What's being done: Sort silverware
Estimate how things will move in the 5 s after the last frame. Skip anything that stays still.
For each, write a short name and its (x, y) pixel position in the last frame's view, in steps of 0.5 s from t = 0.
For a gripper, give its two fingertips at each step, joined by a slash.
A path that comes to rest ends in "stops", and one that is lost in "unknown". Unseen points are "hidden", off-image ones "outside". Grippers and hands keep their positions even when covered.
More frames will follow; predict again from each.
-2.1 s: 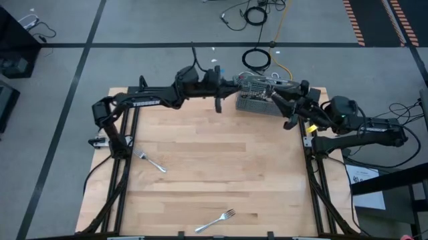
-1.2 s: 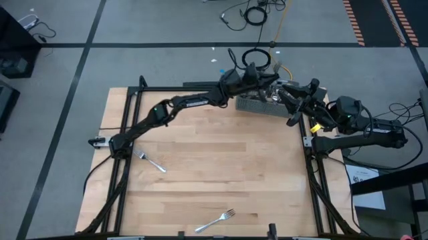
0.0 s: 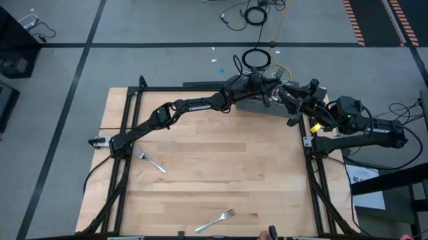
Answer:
silver fork: (276, 79) (277, 80) (274, 85) (271, 90) (270, 91) hidden hidden hidden hidden hidden hidden
robot's left gripper: (281, 80)/(282, 81) (279, 78)/(281, 82) (277, 74)/(280, 79) (258, 72)/(261, 76) (234, 76)/(236, 81) (210, 56)/(213, 61) stops
robot's right gripper: (278, 92)/(282, 86) (278, 92)/(282, 86) (278, 93)/(281, 87) (283, 88)/(286, 84) (268, 87)/(272, 86) (262, 85)/(266, 86) (259, 88)/(263, 90) (264, 88)/(267, 90) (266, 84)/(269, 87) (268, 84)/(270, 86) (268, 82)/(268, 82)

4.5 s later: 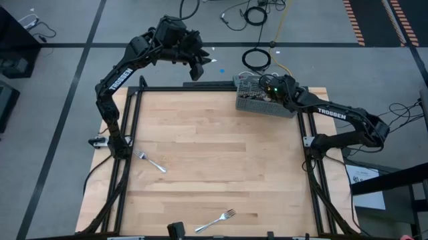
robot's left gripper: (209, 54)/(211, 60) (209, 53)/(211, 59) (209, 53)/(211, 59) (210, 52)/(212, 57) (220, 61)/(220, 66) (237, 75)/(237, 79) (246, 72)/(246, 76) (245, 72)/(246, 76) (245, 72)/(246, 76) (246, 73)/(246, 77) (243, 69)/(243, 74)
robot's right gripper: (268, 84)/(270, 86) (268, 82)/(268, 82) (267, 83)/(267, 83) (270, 82)/(270, 82) (270, 83)/(270, 83) (268, 82)/(268, 82) (274, 72)/(274, 72) (288, 67)/(288, 67) (301, 68)/(301, 68) (301, 71)/(301, 71) (293, 79)/(293, 79)

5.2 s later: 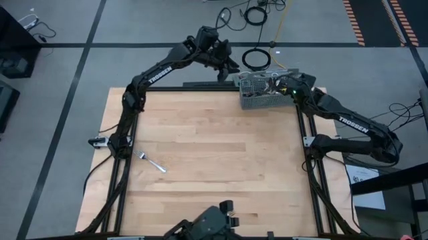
gray cutlery basket: (272, 89) (272, 89) (272, 89) (271, 90) (271, 90) (271, 90) (266, 93) stops
robot's left gripper: (239, 67)/(240, 71) (238, 67)/(238, 72) (236, 69)/(237, 73) (233, 74)/(234, 78) (233, 75)/(233, 79) (233, 75)/(233, 80) (233, 75)/(233, 80) (233, 75)/(233, 79) (233, 75)/(233, 79) (224, 96)/(224, 101) (217, 109)/(217, 114)
robot's right gripper: (293, 82)/(293, 82) (289, 80)/(297, 82) (300, 84)/(308, 88) (304, 87)/(312, 92) (297, 92)/(304, 96) (296, 93)/(300, 96) (291, 97)/(296, 100) (292, 93)/(296, 96) (288, 79)/(291, 81) (265, 91)/(267, 90) (248, 118)/(251, 114)

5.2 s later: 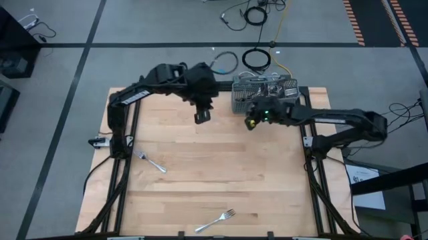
silver fork: (150, 161) (150, 161) (150, 161) (150, 161) (150, 161) (150, 161) (150, 161) (150, 161) (150, 161) (171, 147) (197, 130)
robot's left gripper: (212, 102)/(213, 108) (201, 93)/(202, 99) (198, 95)/(199, 101) (195, 97)/(195, 104) (184, 131)/(184, 137) (161, 157)/(159, 162) (155, 160)/(153, 165) (153, 160)/(150, 164) (154, 164)/(153, 164) (180, 157)/(180, 157) (214, 103)/(214, 103)
robot's right gripper: (247, 112)/(251, 109) (237, 111)/(238, 110) (240, 101)/(240, 101) (227, 119)/(227, 119) (228, 146)/(228, 146) (239, 157)/(239, 157) (240, 158)/(240, 158) (238, 153)/(238, 153) (238, 152)/(238, 152) (238, 151)/(238, 151) (247, 147)/(247, 147)

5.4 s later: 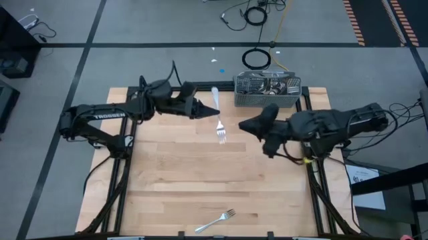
silver fork: (219, 116) (223, 122) (227, 127) (232, 125) (237, 122) (250, 114) (277, 91) (285, 79) (283, 77) (279, 81) (277, 84)
robot's left gripper: (220, 111)/(220, 111) (228, 122)/(228, 122) (228, 124)/(228, 124) (228, 128)/(228, 128) (229, 130)/(228, 130) (224, 113)/(222, 114) (225, 112)/(223, 116) (226, 116)/(224, 120) (226, 124)/(224, 127) stops
robot's right gripper: (240, 126)/(240, 124) (233, 127)/(230, 123) (228, 134)/(225, 132) (224, 138)/(222, 136) (222, 138)/(222, 138) (246, 113)/(246, 113) (275, 87)/(275, 87) (288, 72)/(288, 72) (284, 74)/(284, 74) (281, 78)/(282, 77) (281, 79)/(286, 78)

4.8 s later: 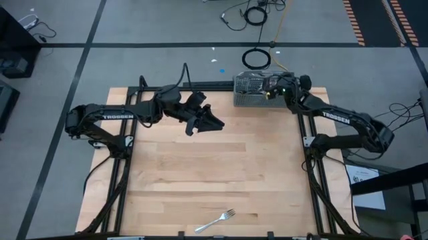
silver fork: (216, 221) (216, 221) (216, 221) (216, 221) (216, 221) (216, 221) (216, 221) (215, 218) (222, 199) (219, 149) (219, 123)
robot's left gripper: (225, 125)/(223, 128) (225, 124)/(223, 128) (213, 146)/(212, 151) (211, 165)/(208, 172) (212, 193)/(212, 201) (215, 215)/(217, 223) (218, 217)/(220, 224) (213, 216)/(215, 220) (224, 202)/(225, 202) (217, 142)/(217, 143) (224, 121)/(224, 122)
robot's right gripper: (280, 79)/(284, 78) (282, 77)/(289, 75) (256, 101)/(258, 97) (237, 136)/(238, 131) (223, 193)/(222, 186) (229, 225)/(228, 217) (238, 231)/(237, 223) (239, 230)/(239, 222) (237, 213)/(238, 205) (252, 166)/(256, 160) (230, 141)/(234, 135)

